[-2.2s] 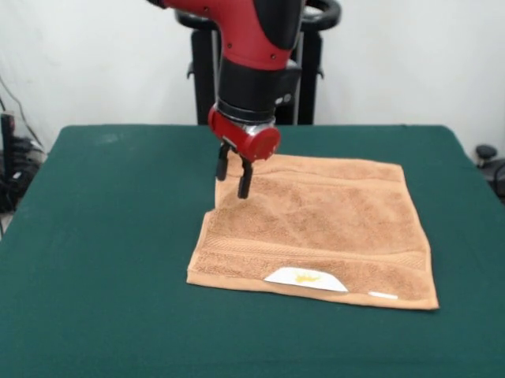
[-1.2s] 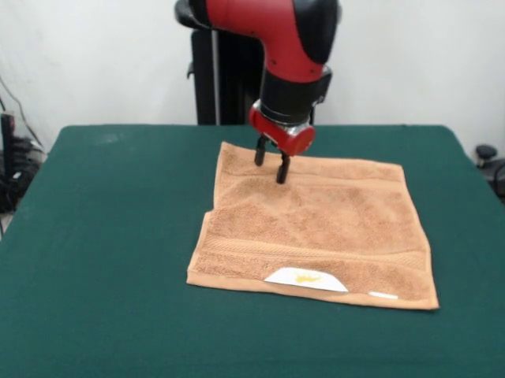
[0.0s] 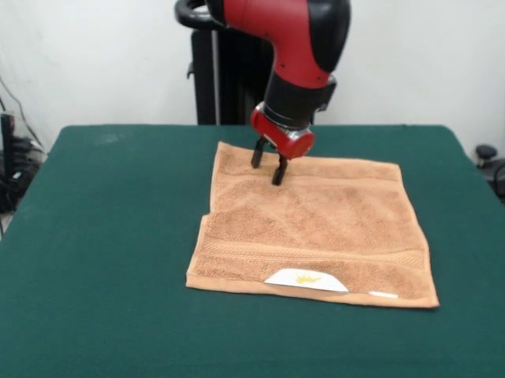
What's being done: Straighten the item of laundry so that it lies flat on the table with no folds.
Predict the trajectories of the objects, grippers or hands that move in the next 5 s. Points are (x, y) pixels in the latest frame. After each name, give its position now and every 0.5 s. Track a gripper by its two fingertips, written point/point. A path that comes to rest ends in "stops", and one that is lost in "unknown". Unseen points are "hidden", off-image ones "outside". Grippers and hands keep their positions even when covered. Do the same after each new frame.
orange towel: (311, 228) (307, 228) (305, 228) (305, 228) (305, 228) (296, 211) (283, 158) (277, 153) (272, 164) stops
gripper: (271, 185)/(256, 171) (260, 182)/(260, 182) (260, 182)/(260, 182) (260, 182)/(260, 182) (260, 182)/(260, 182) (265, 168)/(265, 168) (279, 83)/(279, 83) (249, 98)/(249, 98) (235, 126)/(227, 108) (235, 128)/(228, 111) (241, 132)/(236, 115)

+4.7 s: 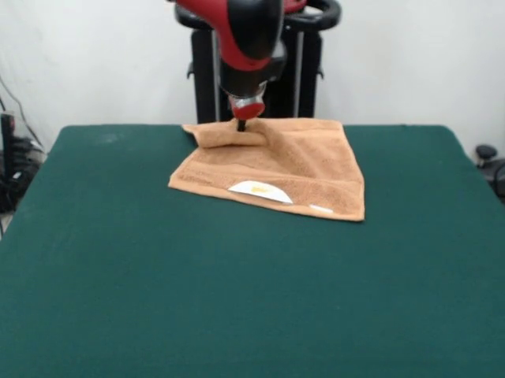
gripper: (238, 132)/(232, 114) (249, 127)/(242, 110) (253, 125)/(246, 108) (249, 156)/(240, 140) (232, 175)/(222, 160) (229, 175)/(220, 159) (227, 178)/(216, 163) (229, 176)/(211, 169) (231, 169)/(213, 167) stops

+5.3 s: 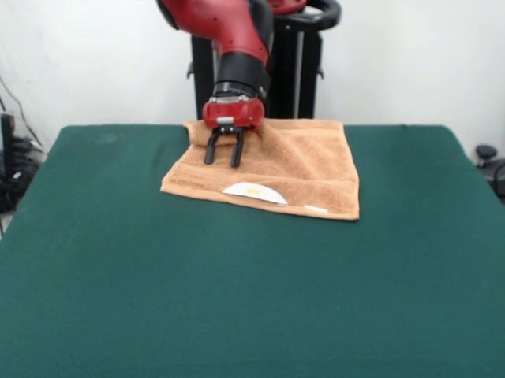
gripper: (232, 167)/(213, 167) (232, 167)/(213, 167) (233, 167)/(213, 167) (234, 168)/(213, 168) (234, 172)/(213, 168) (234, 173)/(212, 169) (234, 173)/(212, 169) (233, 174)/(211, 170) (231, 177)/(209, 171) stops

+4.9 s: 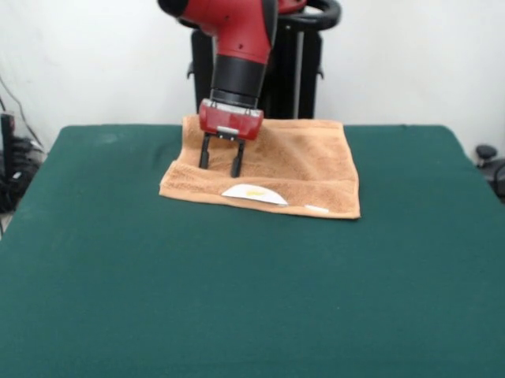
orange towel: (264, 165) (264, 165) (264, 165) (260, 166) (249, 171) (230, 186) (219, 196) (212, 203) (213, 203) (215, 204) (220, 205)
gripper: (230, 178)/(207, 173) (230, 179)/(206, 174) (229, 180)/(211, 177) (214, 184)/(214, 184) (201, 195)/(200, 194) (185, 209)/(184, 209) (171, 228)/(146, 218) (168, 232)/(144, 221) (169, 232)/(146, 219) (172, 231)/(150, 219) (185, 233)/(162, 221)

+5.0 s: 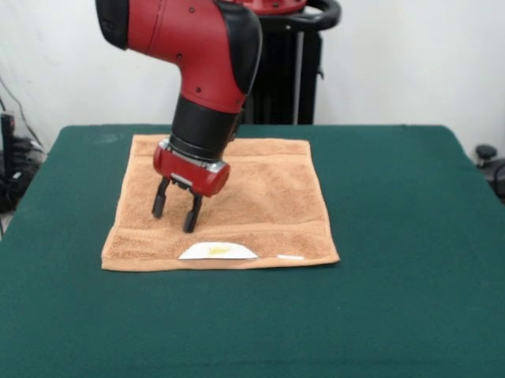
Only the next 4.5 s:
orange towel: (220, 205) (230, 206) stops
gripper: (181, 232)/(159, 220) (209, 235)/(186, 224) (220, 237)/(196, 226) (237, 227)/(214, 218) (249, 212)/(226, 203) (250, 201)/(227, 192) (269, 192)/(246, 184) (277, 176)/(254, 168) (286, 147)/(263, 140) (290, 127)/(268, 120)

